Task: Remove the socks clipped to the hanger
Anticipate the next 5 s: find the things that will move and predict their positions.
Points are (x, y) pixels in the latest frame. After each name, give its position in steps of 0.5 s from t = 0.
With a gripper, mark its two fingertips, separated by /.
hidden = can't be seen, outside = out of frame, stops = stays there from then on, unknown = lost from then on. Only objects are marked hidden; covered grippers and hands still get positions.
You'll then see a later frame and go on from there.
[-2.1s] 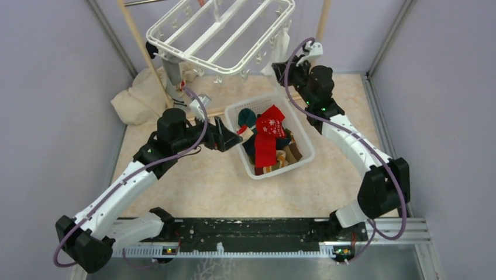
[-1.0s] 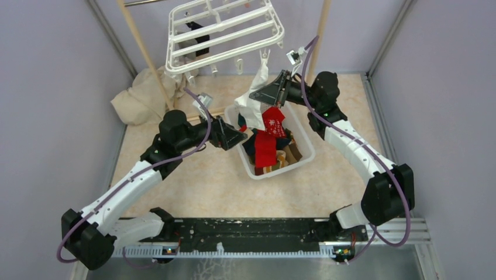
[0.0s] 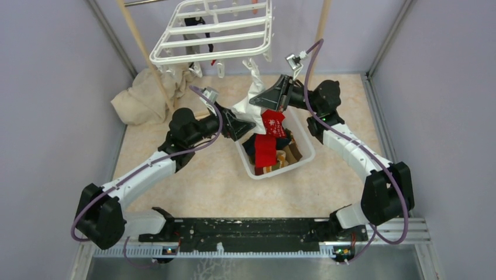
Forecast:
white sock: (251, 102) (253, 101) (252, 97) (252, 92) (247, 90) (241, 90) (235, 92) (229, 94) stops
grey striped sock: (191, 45) (183, 45) (182, 46) (181, 48) (180, 48) (180, 48) (185, 45) stops
navy sock with red trim: (201, 37) (193, 36) (190, 37) (189, 39) (191, 39) (195, 38) (201, 36) (207, 34) (204, 33) (200, 33) (199, 32)
robot's left gripper: (243, 114)/(254, 123) (252, 119)/(254, 121) (253, 120)/(253, 120) (251, 115)/(251, 115) (246, 109)/(246, 109) (233, 109)/(233, 109) (224, 112)/(224, 112) stops
robot's right gripper: (250, 99)/(250, 99) (250, 102)/(250, 102) (252, 104)/(255, 104) (265, 104)/(282, 103) (282, 123)/(303, 124) (274, 127)/(297, 126) (264, 115)/(289, 112) (264, 100)/(285, 99) (266, 91)/(287, 91) (263, 83)/(278, 82) (242, 81)/(264, 79)

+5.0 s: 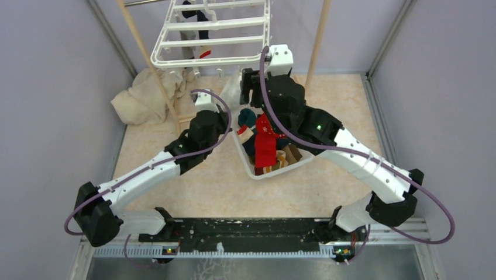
white clip hanger: (215, 27) (215, 27) (215, 26) (215, 26) (214, 27) (214, 27) (213, 27) (212, 28) (210, 29) (208, 30) (204, 31)
grey striped sock: (188, 44) (190, 43) (191, 43) (189, 43) (187, 43) (185, 43) (183, 44) (180, 44) (176, 45) (172, 47) (167, 49)
navy sock with red trim: (199, 32) (202, 32) (203, 31) (200, 31) (199, 32) (198, 32) (194, 32) (189, 32) (185, 33) (183, 35) (173, 39)
robot's right gripper: (242, 82)/(264, 79) (233, 77)/(257, 75) (228, 75)/(254, 73) (227, 72)/(254, 70) (228, 70)/(255, 69) (236, 64)/(261, 64) (240, 63)/(257, 63) (244, 59)/(255, 60) (234, 59)/(260, 60) (241, 57)/(267, 59) (238, 55)/(262, 57)

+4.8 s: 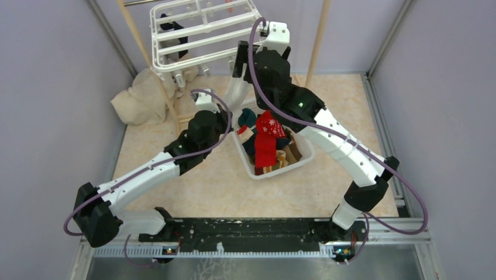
white sock: (236, 93) (236, 93) (235, 97) (233, 107) (232, 117) (251, 119) (266, 128) (273, 133) hidden (270, 133) (270, 135)
grey striped sock: (169, 48) (163, 52) (160, 56) (162, 59) (163, 63) stops
navy sock with red trim: (177, 37) (167, 42) (163, 46) (167, 50) (170, 54) (165, 52) (163, 50) stops
robot's left gripper: (231, 113)/(231, 113) (231, 114)/(231, 114) (231, 114)/(231, 114) (231, 114)/(231, 114) (233, 116)/(233, 116) (249, 114)/(249, 114) (272, 126)/(272, 126) (277, 130)/(283, 131) (273, 137)/(290, 142) (276, 141)/(291, 149) (265, 144)/(280, 154)
robot's right gripper: (240, 56)/(265, 58) (238, 54)/(258, 56) (245, 54)/(249, 55) (238, 55)/(260, 57) (247, 60)/(271, 62) (274, 92)/(298, 92) (291, 96)/(316, 98) (290, 102)/(316, 103) (286, 102)/(312, 103) (270, 81)/(296, 77) (235, 71)/(257, 63)

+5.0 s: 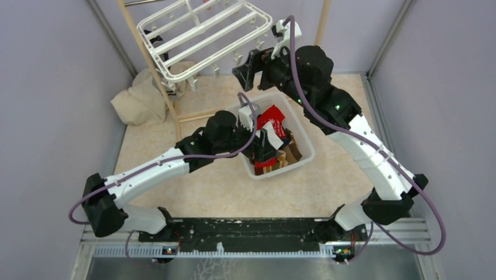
white clip hanger: (204, 32) (204, 32) (203, 32) (204, 32) (210, 29) (225, 25) (247, 20) (257, 17) (234, 20) (235, 18) (244, 18)
grey striped sock: (164, 63) (164, 64) (164, 63) (164, 63) (169, 66) (180, 64) (198, 60) (200, 61) (190, 71) (182, 87) (192, 72)
navy sock with red trim: (161, 49) (162, 50) (161, 49) (161, 49) (163, 46) (174, 42) (201, 42) (197, 45) (175, 50) (183, 61) (183, 59)
robot's left gripper: (264, 143)/(279, 153) (253, 145)/(268, 156) (242, 145)/(257, 156) (236, 145)/(252, 156) (235, 144)/(252, 156) (236, 145)/(253, 156) (238, 146)/(254, 157) (240, 145)/(256, 156) stops
robot's right gripper: (233, 70)/(255, 62) (220, 59)/(236, 62) (213, 55)/(222, 64) (213, 45)/(218, 50) (220, 47)/(221, 49) (238, 44)/(239, 46) (263, 39)/(264, 41) (285, 30)/(285, 32) (273, 33)/(273, 43) (275, 40)/(283, 53) (293, 42)/(307, 52)

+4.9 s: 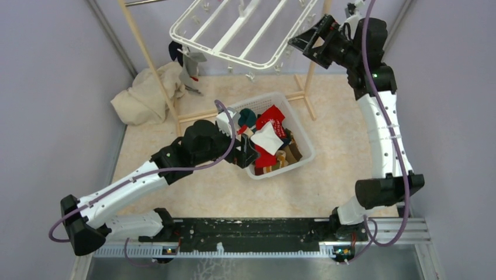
grey striped sock: (191, 72) (195, 73) (189, 62) (193, 60) (194, 60) (193, 62) (195, 69) (194, 79) (208, 89) (221, 100) (230, 103)
navy sock with red trim: (181, 59) (192, 58) (185, 48) (189, 48) (190, 49) (187, 51) (188, 53) (183, 63) (191, 74) (198, 85) (206, 96)
robot's left gripper: (243, 144)/(260, 154) (232, 127)/(252, 135) (196, 112)/(217, 112) (181, 94)/(202, 91) (182, 85)/(201, 82) (182, 83)/(201, 80) (182, 83)/(201, 80) (182, 83)/(200, 80) (178, 82)/(197, 80) (177, 87)/(196, 86) (174, 92)/(193, 92)
robot's right gripper: (290, 41)/(304, 52) (295, 60)/(311, 61) (260, 96)/(269, 92) (228, 101)/(240, 96) (210, 92)/(227, 87) (206, 79)/(226, 76) (215, 65)/(227, 64) (250, 55)/(257, 55) (281, 43)/(286, 45) (292, 41)/(297, 43) (304, 29)/(310, 32)

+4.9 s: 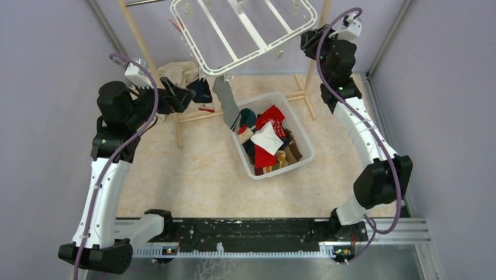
white clip hanger: (242, 18) (242, 22) (236, 21) (239, 19) (240, 18) (241, 18) (242, 19) (244, 20) (248, 21) (246, 22) (254, 17)
grey striped sock: (227, 104) (244, 103) (243, 106) (225, 101) (211, 100) (198, 94) (194, 80) (194, 73) (197, 69) (193, 68) (205, 76)
navy sock with red trim: (201, 94) (227, 106) (219, 100) (208, 100) (194, 88) (181, 76) (182, 65) (184, 58) (186, 54) (183, 50) (193, 59)
robot's right gripper: (303, 31)/(308, 34) (306, 18)/(320, 26) (309, 37)/(326, 45) (275, 88)/(293, 87) (232, 114)/(249, 104) (203, 106)/(218, 93) (188, 102)/(201, 91) (192, 93)/(192, 93) (191, 99)/(205, 90) (181, 82)/(198, 77) (205, 96)/(205, 96)

